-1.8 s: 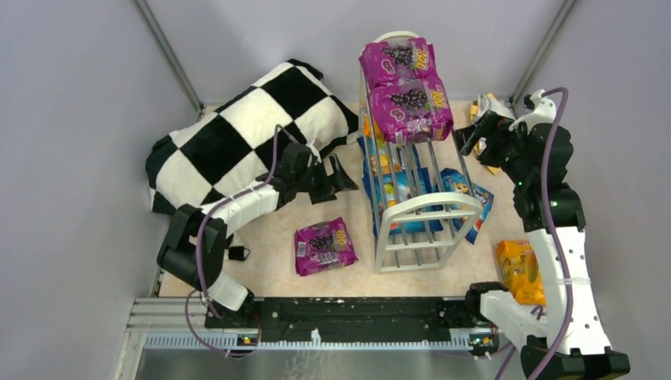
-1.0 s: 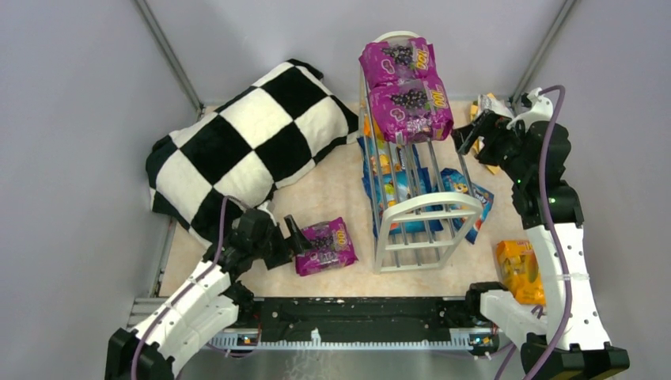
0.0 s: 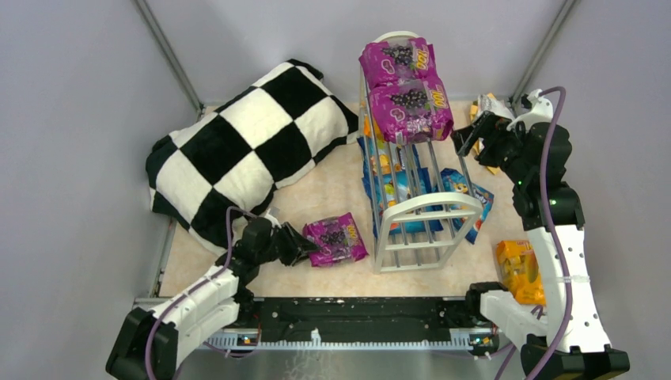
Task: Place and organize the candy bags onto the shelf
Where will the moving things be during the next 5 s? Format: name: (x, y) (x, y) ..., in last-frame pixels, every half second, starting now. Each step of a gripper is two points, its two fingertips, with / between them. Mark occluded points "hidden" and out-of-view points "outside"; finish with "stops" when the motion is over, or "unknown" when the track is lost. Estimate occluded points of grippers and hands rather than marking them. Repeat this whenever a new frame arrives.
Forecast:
purple grape candy bag: (334, 240) (329, 199) (321, 149) (364, 143) (408, 139) (432, 150) (430, 166) (425, 169) stops
robot's left gripper: (316, 251)/(320, 247) (315, 228)/(315, 228) (306, 147)/(306, 147) (352, 114)/(352, 114) (402, 124)/(402, 124) (411, 152)/(411, 152) (408, 168)/(408, 164) (391, 177)/(393, 165) (380, 177)/(388, 166) (296, 142)/(325, 144) (257, 156)/(293, 155)
robot's right gripper: (454, 132)/(483, 139) (453, 133)/(483, 140) (456, 131)/(486, 139) (476, 114)/(508, 122) (475, 114)/(505, 122) (475, 118)/(505, 124) (474, 120)/(503, 126) (472, 125)/(501, 131) (476, 126)/(509, 133) (495, 116)/(530, 128) (481, 126)/(507, 141)

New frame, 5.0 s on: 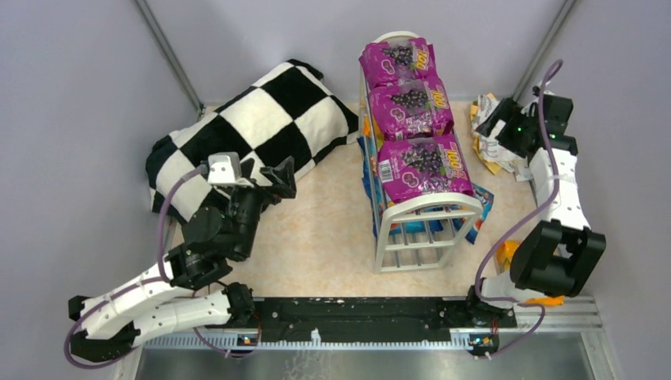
blue candy bag: (461, 205) (461, 205) (463, 206) (472, 202) (475, 200) (472, 199) (467, 199) (463, 199) (463, 199) (464, 199) (478, 189)
robot's left gripper: (256, 158)/(292, 157) (259, 166)/(295, 165) (259, 167)/(295, 166) (261, 170)/(296, 168) (262, 174)/(297, 171) (265, 174)/(300, 172) (267, 176)/(300, 175) (274, 179)/(308, 179) (264, 183)/(296, 180) (268, 183)/(300, 181) (275, 183)/(308, 182)
robot's right gripper: (479, 129)/(503, 143) (452, 167)/(474, 177) (447, 175)/(463, 180) (479, 177)/(480, 177) (494, 176)/(494, 177) (489, 176)/(503, 200) (476, 192)/(491, 213) (478, 191)/(493, 212) (475, 193)/(488, 210) (476, 193)/(480, 200) (488, 183)/(489, 184)

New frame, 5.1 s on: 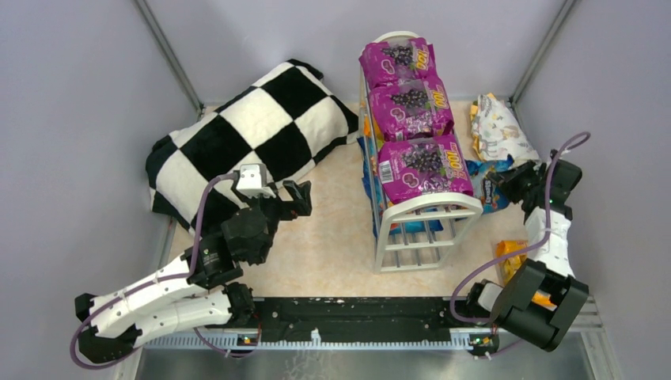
blue candy bag: (480, 188) (471, 167) (438, 180) (415, 205) (411, 217) (409, 232) (408, 239) stops
robot's left gripper: (275, 183)/(308, 182) (275, 184)/(307, 182) (274, 185)/(306, 182) (277, 188)/(308, 184) (306, 211)/(329, 205) (355, 232)/(365, 224) (374, 235)/(382, 228) (384, 231)/(384, 231) (380, 230)/(380, 230) (378, 238)/(378, 238) (368, 243)/(375, 239)
robot's right gripper: (490, 176)/(491, 177) (479, 154)/(479, 155) (443, 164)/(443, 165) (429, 181)/(429, 182) (417, 204)/(417, 205) (414, 219)/(415, 220) (414, 225)/(415, 228) (415, 225)/(416, 229) (418, 227)/(420, 229) (418, 235)/(420, 238) (424, 227)/(431, 234)

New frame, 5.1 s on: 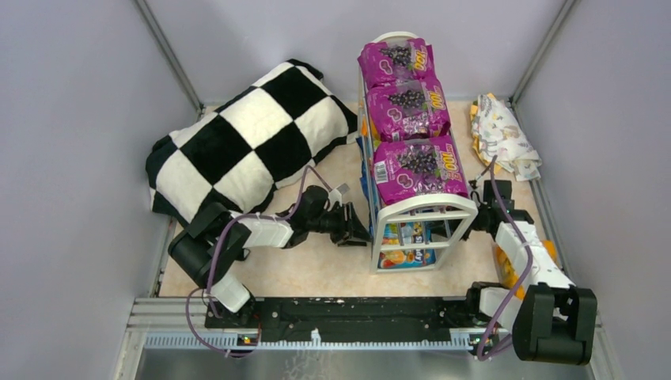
orange candy bag: (528, 273) (528, 273) (528, 273) (527, 271) (521, 265) (515, 259) (494, 226) (461, 203) (459, 203) (457, 204) (463, 202)
robot's left gripper: (367, 243)/(373, 239) (344, 225)/(358, 223) (326, 215)/(343, 215) (324, 215)/(341, 215) (331, 216)/(347, 216) (331, 217)/(347, 216) (331, 217)/(346, 216) (329, 218)/(345, 217) (329, 219)/(345, 217) (331, 219)/(346, 217) (322, 216)/(338, 214)
robot's right gripper: (428, 226)/(432, 230) (451, 190)/(475, 204) (509, 207)/(531, 235) (513, 229)/(530, 259) (471, 194)/(493, 218) (520, 223)/(534, 254) (482, 196)/(494, 224) (482, 161)/(499, 185) (460, 195)/(472, 212) (464, 191)/(480, 213) (472, 190)/(480, 205)

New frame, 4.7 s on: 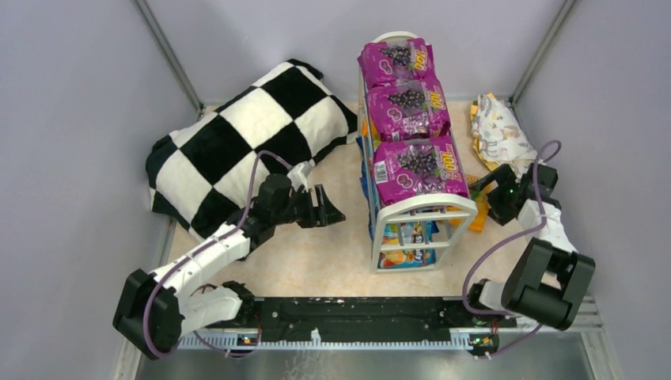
orange candy bag: (461, 204) (464, 201) (468, 204) (465, 207) (463, 206) (464, 207) (461, 205) (463, 200) (477, 183) (486, 160) (466, 138)
robot's right gripper: (470, 187)/(485, 210) (472, 197)/(476, 203) (496, 205)/(496, 206) (461, 208)/(466, 221) (480, 183)/(500, 207) (492, 177)/(502, 202) (470, 190)/(477, 210) (471, 194)/(473, 201) (491, 180)/(494, 185) (504, 151)/(505, 156) (475, 133)/(476, 136)

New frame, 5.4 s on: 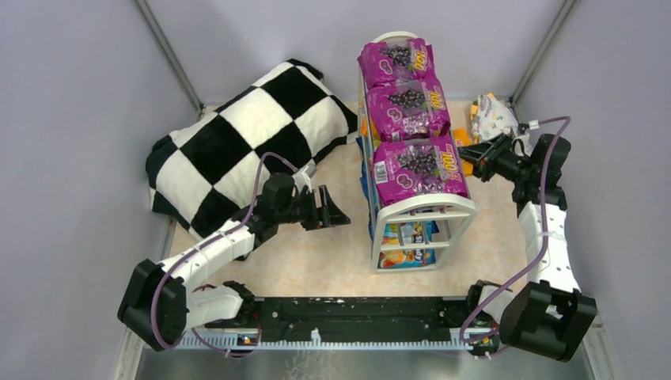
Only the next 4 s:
orange candy bag: (437, 153) (420, 161) (402, 172) stops
robot's left gripper: (335, 224)/(350, 220) (336, 223)/(350, 220) (337, 222)/(351, 219) (337, 223)/(350, 219) (336, 223)/(350, 220) (336, 223)/(350, 220) (323, 206)/(341, 204) (265, 130)/(294, 138) (140, 134)/(185, 149)
robot's right gripper: (452, 149)/(452, 152) (424, 151)/(423, 153) (415, 157)/(415, 159) (417, 159)/(417, 160) (419, 158)/(419, 159) (429, 154)/(434, 163) (463, 135)/(486, 149) (539, 118)/(586, 127) (584, 154)/(637, 162)

